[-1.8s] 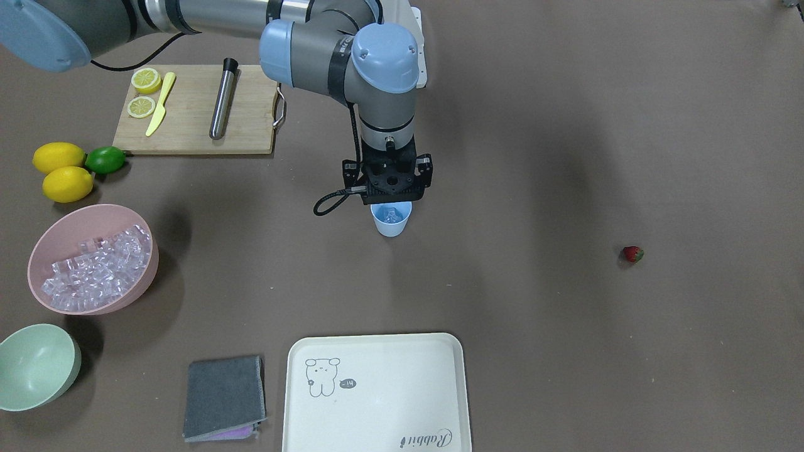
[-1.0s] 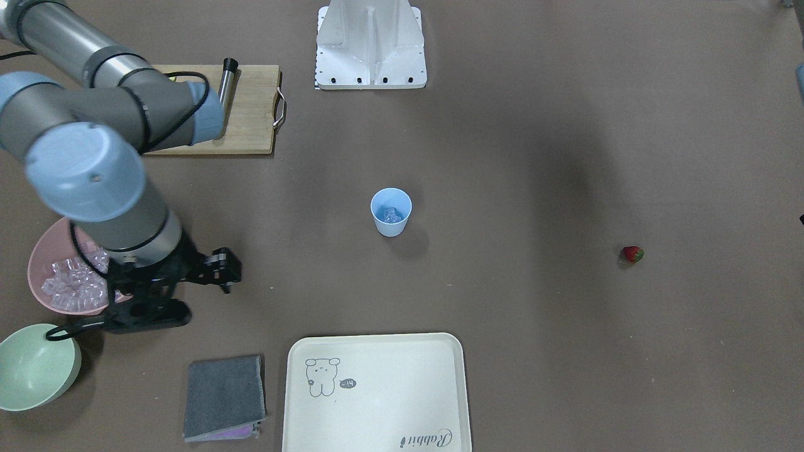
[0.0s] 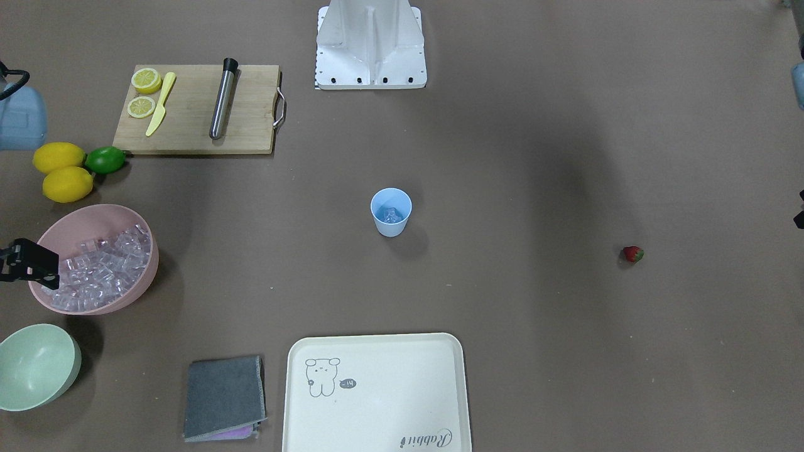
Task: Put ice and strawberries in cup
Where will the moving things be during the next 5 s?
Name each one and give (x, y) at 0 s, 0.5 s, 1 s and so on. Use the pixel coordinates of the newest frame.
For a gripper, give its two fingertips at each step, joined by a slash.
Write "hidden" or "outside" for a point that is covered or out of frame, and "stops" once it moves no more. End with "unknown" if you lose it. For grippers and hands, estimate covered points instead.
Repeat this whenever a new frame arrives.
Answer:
robot's left gripper: outside outside outside outside/(798, 259) outside/(757, 282) (749, 275)/(697, 267) (665, 265)/(620, 258) (661, 252)/(618, 246) (648, 253)/(621, 249) (645, 255)/(620, 251) (646, 258)/(625, 255)
robot's right gripper: (52, 284)/outside (107, 258)/(39, 273) (99, 233)/(31, 250) (60, 239)/outside (64, 246)/outside (71, 241)/outside (68, 236)/outside (70, 235)/outside (65, 229)/outside stops

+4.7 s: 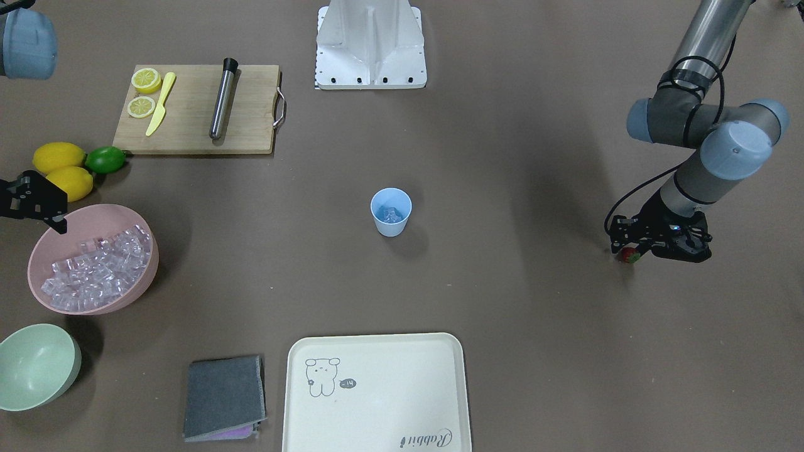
red strawberry: (629, 254) (629, 259) (626, 263) (577, 259) (517, 239) (453, 213) (415, 198) (408, 197) (401, 196) (400, 200) (399, 205)
robot's left gripper: (644, 256)/(620, 252) (647, 260)/(630, 258) (639, 269)/(623, 267) (588, 270)/(570, 269) (538, 248)/(520, 247) (464, 217)/(446, 217) (405, 185)/(389, 184) (395, 178)/(379, 178) (409, 197)/(392, 196) (411, 200)/(394, 200) (417, 196)/(384, 196)
robot's right gripper: (60, 229)/outside (61, 226)/outside (61, 226)/outside (39, 232)/outside outside outside outside outside outside outside outside

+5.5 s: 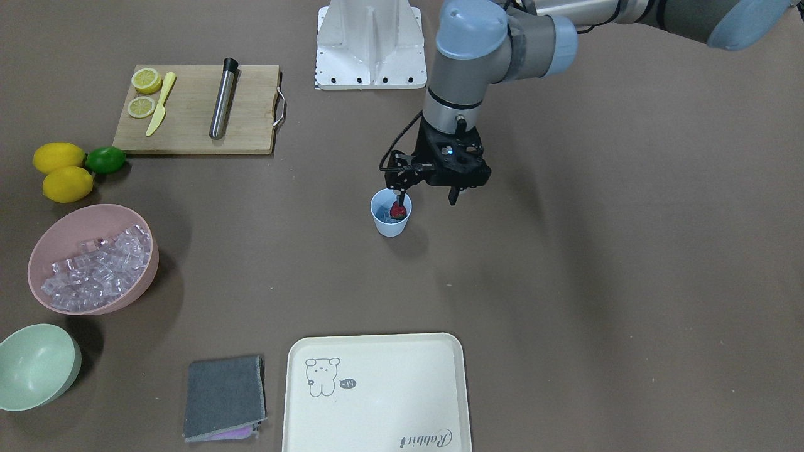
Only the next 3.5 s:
robot's left gripper: (452, 204)/(404, 204) (535, 232)/(485, 234) (606, 247)/(553, 252) (676, 253)/(622, 260) outside/(752, 262) outside outside outside

